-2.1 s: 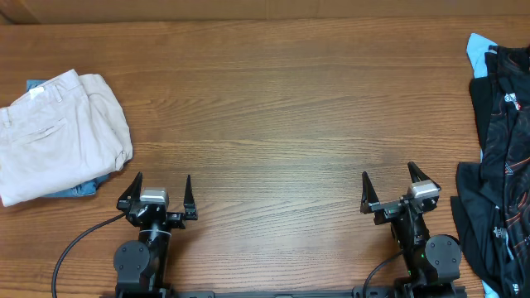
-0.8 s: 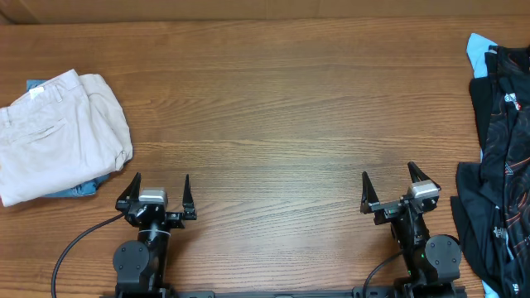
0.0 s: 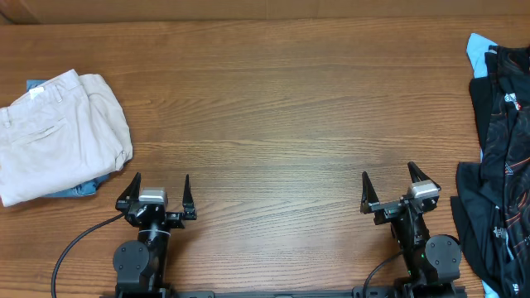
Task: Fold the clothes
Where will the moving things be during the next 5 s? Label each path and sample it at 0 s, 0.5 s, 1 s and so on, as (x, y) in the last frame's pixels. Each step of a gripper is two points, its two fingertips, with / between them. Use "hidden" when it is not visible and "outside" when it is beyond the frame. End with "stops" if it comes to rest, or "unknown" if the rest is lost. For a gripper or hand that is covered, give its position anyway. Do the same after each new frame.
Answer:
black patterned cycling jersey: (509, 161) (509, 161) (509, 161) (509, 161) (509, 161) (509, 161) (509, 161) (509, 161) (497, 153) (441, 122) (374, 106)
robot's left gripper: (141, 174)/(186, 176) (141, 174)/(186, 176) (138, 174)/(185, 175) (126, 149)/(177, 151) (127, 142)/(178, 142) (128, 142)/(178, 142) (128, 142)/(178, 142) (128, 142)/(178, 142) (127, 140)/(178, 141) (126, 137)/(177, 138) (127, 130)/(178, 131)
robot's right gripper: (364, 174)/(408, 164) (365, 173)/(408, 164) (382, 165)/(427, 163) (393, 131)/(442, 134) (418, 121)/(466, 132) (485, 163)/(518, 193) (474, 175)/(497, 197) (486, 182)/(492, 187) (483, 150)/(483, 150) (321, 100)/(321, 100) (255, 59)/(264, 56)

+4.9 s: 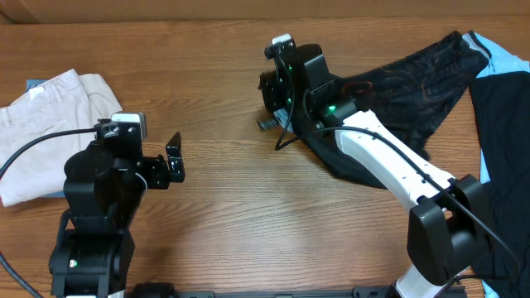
black patterned cycling jersey: (381, 106) (354, 106) (354, 106) (354, 106) (354, 106) (354, 106) (354, 106) (354, 106) (354, 106) (337, 116) (308, 132)
robot's left gripper: (126, 134)/(177, 135) (133, 127)/(183, 130) (145, 128)/(192, 132) (145, 128)/(192, 132) (144, 127)/(192, 131) (144, 127)/(191, 131) (144, 127)/(192, 131) (145, 127)/(192, 131) (144, 127)/(192, 131) (144, 127)/(191, 131) (145, 131)/(192, 135)
robot's right gripper: (264, 79)/(264, 79) (302, 112)/(340, 105) (321, 169)/(354, 163) (329, 174)/(335, 173) (317, 134)/(329, 129) (312, 178)/(333, 171) (324, 170)/(325, 170) (294, 157)/(305, 150) (323, 176)/(342, 170) (316, 179)/(316, 179) (303, 152)/(314, 144)

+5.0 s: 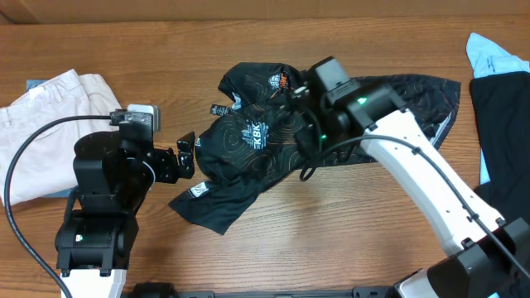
black patterned cycling jersey: (308, 132) (306, 132) (305, 132) (305, 132) (305, 132) (298, 132) (283, 131) (267, 131) (267, 130) (272, 127) (285, 118)
robot's left gripper: (145, 131)/(192, 135) (161, 153)/(202, 152) (184, 181)/(213, 176) (192, 173)/(213, 166) (202, 170)/(215, 166) (199, 169)/(199, 169) (133, 140)/(133, 140) (133, 140)/(133, 140) (133, 140)/(133, 140) (120, 116)/(120, 115) (111, 111)/(111, 111)
robot's right gripper: (303, 152)/(314, 144) (335, 138)/(350, 133) (335, 138)/(350, 133) (335, 138)/(350, 133) (335, 138)/(350, 133) (336, 132)/(352, 128) (374, 118)/(395, 122) (379, 131)/(396, 136) (388, 139)/(388, 139) (458, 58)/(458, 58) (463, 65)/(463, 65)

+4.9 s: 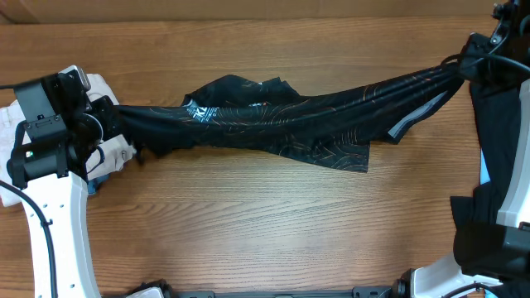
black patterned cycling jersey: (286, 120) (284, 111) (278, 103) (283, 103) (288, 106) (273, 103) (263, 101) stops
robot's left gripper: (111, 113)/(112, 113) (112, 111)/(113, 111) (93, 69)/(93, 69) (93, 73)/(94, 73) (78, 92)/(79, 92) (106, 70)/(106, 70) (125, 95)/(125, 95) (126, 98)/(126, 98) stops
robot's right gripper: (464, 68)/(464, 68) (452, 58)/(452, 58) (461, 18)/(462, 18) (463, 38)/(463, 38) (490, 32)/(490, 32) (428, 38)/(440, 43) (347, 101)/(358, 103) (317, 150)/(325, 150) (314, 144)/(323, 145) (313, 141)/(321, 142) (312, 135)/(320, 136)

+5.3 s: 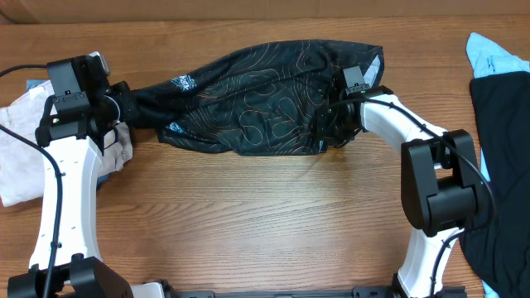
black patterned cycling jersey: (263, 101) (263, 101) (263, 101) (263, 100) (262, 97) (256, 84) (266, 92) (281, 114) (275, 109) (274, 104) (273, 98)
robot's left gripper: (127, 99)/(127, 99) (127, 99)/(127, 99) (127, 99)/(127, 99) (127, 99)/(127, 99) (115, 92)/(115, 92) (42, 49)/(42, 49) (22, 32)/(22, 32) (70, 34)/(70, 34) outside (122, 35)/(122, 35) (165, 137)/(165, 137)
robot's right gripper: (313, 135)/(318, 136) (313, 132)/(320, 134) (315, 130)/(322, 133) (319, 126)/(322, 127) (351, 108)/(351, 108) (457, 19)/(457, 19) outside outside outside (471, 19)/(471, 19) (420, 121)/(420, 121)

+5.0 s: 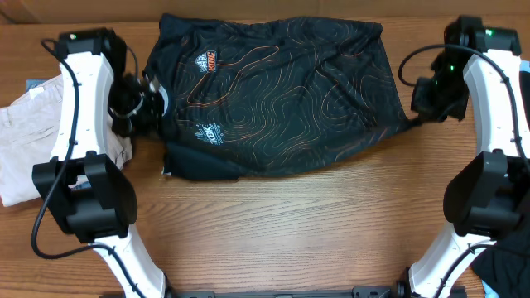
black patterned cycling jersey: (273, 98) (273, 111) (270, 116) (268, 116) stops
robot's left gripper: (165, 137)/(165, 137) (145, 181)/(146, 181) (132, 184)/(132, 184) (132, 156)/(132, 156) (137, 142)/(137, 142) (145, 137)/(146, 137) (142, 123)/(142, 123) (140, 154)/(156, 145) (153, 163)/(165, 157) (152, 170)/(164, 164) (165, 168)/(165, 168)
robot's right gripper: (420, 121)/(420, 121) (434, 152)/(435, 152) (447, 152)/(447, 152) (413, 129)/(413, 129) (408, 108)/(408, 108) (391, 104)/(391, 104) (391, 99)/(391, 99) (384, 100)/(397, 104) (380, 123)/(393, 127) stops

